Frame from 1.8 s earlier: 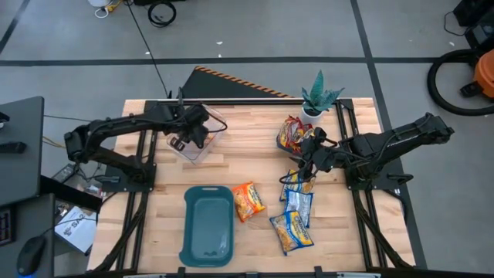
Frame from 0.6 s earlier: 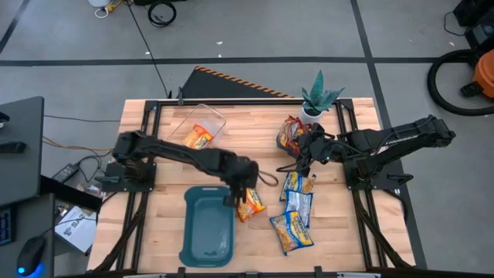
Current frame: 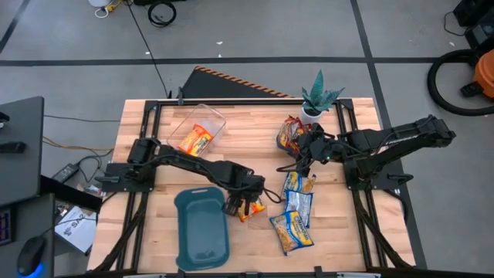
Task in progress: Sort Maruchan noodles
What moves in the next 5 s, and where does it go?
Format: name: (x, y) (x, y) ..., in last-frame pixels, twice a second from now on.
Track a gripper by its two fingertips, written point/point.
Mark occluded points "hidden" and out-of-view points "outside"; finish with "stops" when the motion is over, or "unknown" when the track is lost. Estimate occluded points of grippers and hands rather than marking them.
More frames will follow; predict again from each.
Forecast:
robot's left gripper: (245, 193)/(241, 202) (247, 191)/(244, 198) (250, 188)/(248, 196) (248, 192)/(246, 199) (247, 194)/(247, 195) (246, 182)/(246, 182) (254, 190)/(250, 198) (251, 190)/(250, 193) (247, 186)/(247, 186) (235, 160)/(235, 161) (215, 127)/(215, 127)

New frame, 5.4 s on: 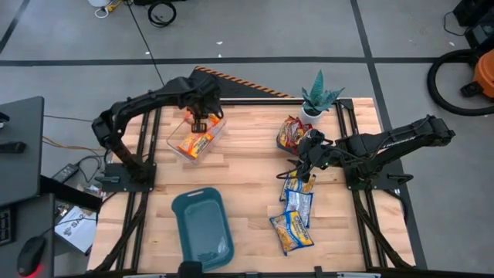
teal plastic tray: (203, 230) (203, 230) (203, 230) (203, 230) (203, 230) (202, 225) (204, 214) (205, 201) (206, 195) stops
robot's left gripper: (205, 116)/(205, 116) (205, 121)/(205, 122) (208, 119)/(208, 125) (215, 163)/(213, 170) (206, 179)/(204, 189) (197, 182)/(196, 192) (207, 174)/(207, 180) (212, 160)/(212, 164) (211, 155)/(212, 163) (208, 150)/(208, 160) (194, 148)/(195, 157)
robot's right gripper: (287, 160)/(292, 148) (287, 160)/(292, 148) (287, 160)/(291, 148) (287, 161)/(291, 149) (285, 161)/(290, 149) (284, 160)/(289, 148) (283, 159)/(287, 147) (284, 162)/(287, 150) (296, 176)/(298, 165) (299, 177)/(301, 170) (298, 176)/(298, 175)

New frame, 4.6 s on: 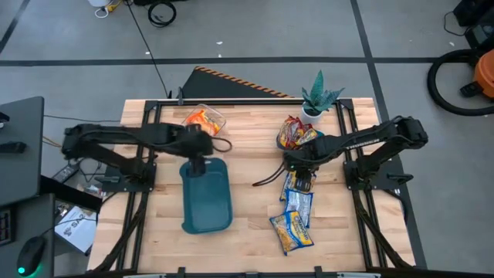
blue and yellow noodle packet: (297, 186) (293, 180) (265, 161) (236, 166) (219, 185) (214, 195) (214, 195) (204, 198) stops
robot's left gripper: (206, 149)/(206, 158) (192, 148)/(194, 157) (190, 150)/(191, 159) (190, 149)/(192, 158) (192, 145)/(193, 154) stops
robot's right gripper: (299, 177)/(300, 171) (296, 174)/(296, 174) (271, 162)/(271, 162) (239, 155)/(239, 155) (221, 182)/(221, 182) (217, 198)/(217, 198) (219, 196)/(217, 190) (252, 193)/(249, 183) (281, 204)/(280, 195) (280, 222)/(279, 213) (283, 221)/(283, 218)

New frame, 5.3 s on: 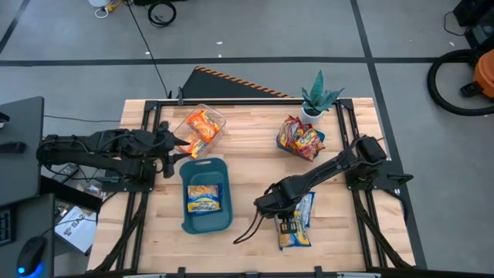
blue and yellow noodle packet: (292, 230) (256, 207) (225, 192) (213, 204) (210, 197) (211, 186) (211, 180) stops
blue and white noodle packet: (299, 208) (300, 205) (300, 203) (300, 203) (300, 203) (300, 203) (300, 203) (300, 203) (301, 203) (303, 203) (259, 197)
robot's left gripper: (190, 144)/(192, 153) (193, 140)/(194, 150) (192, 136)/(194, 145) (191, 133)/(193, 142) (191, 133)/(194, 141) (191, 133)/(194, 142) (194, 141)/(197, 149) (199, 150)/(200, 159) (199, 150)/(200, 159) (198, 150)/(200, 159) (195, 154)/(196, 163)
robot's right gripper: (284, 218)/(284, 217) (262, 198)/(262, 198) (231, 182)/(230, 181) (212, 202)/(212, 202) (212, 192)/(211, 189) (214, 169)/(214, 158) (262, 192)/(260, 182) (284, 206)/(284, 195) (281, 208)/(280, 198) (282, 205)/(282, 204) (253, 197)/(253, 196)

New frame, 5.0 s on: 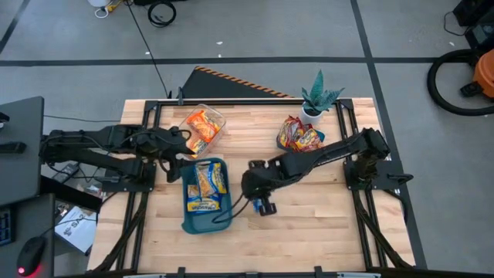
blue and white noodle packet: (259, 197) (221, 188) (209, 195) (214, 206) (216, 209) stops
robot's left gripper: (195, 154)/(196, 163) (192, 147)/(193, 157) (189, 145)/(190, 154) (184, 144)/(185, 154) (189, 146)/(190, 156) (184, 146)/(184, 155) (177, 140)/(178, 148) (186, 141)/(188, 149) (186, 137)/(189, 144) stops
robot's right gripper: (253, 197)/(253, 196) (218, 187)/(218, 187) (195, 199)/(195, 199) (222, 193)/(220, 189) (235, 183)/(234, 176) (256, 172)/(256, 165) (283, 156)/(284, 149) (307, 145)/(308, 140) (312, 141)/(314, 136) stops

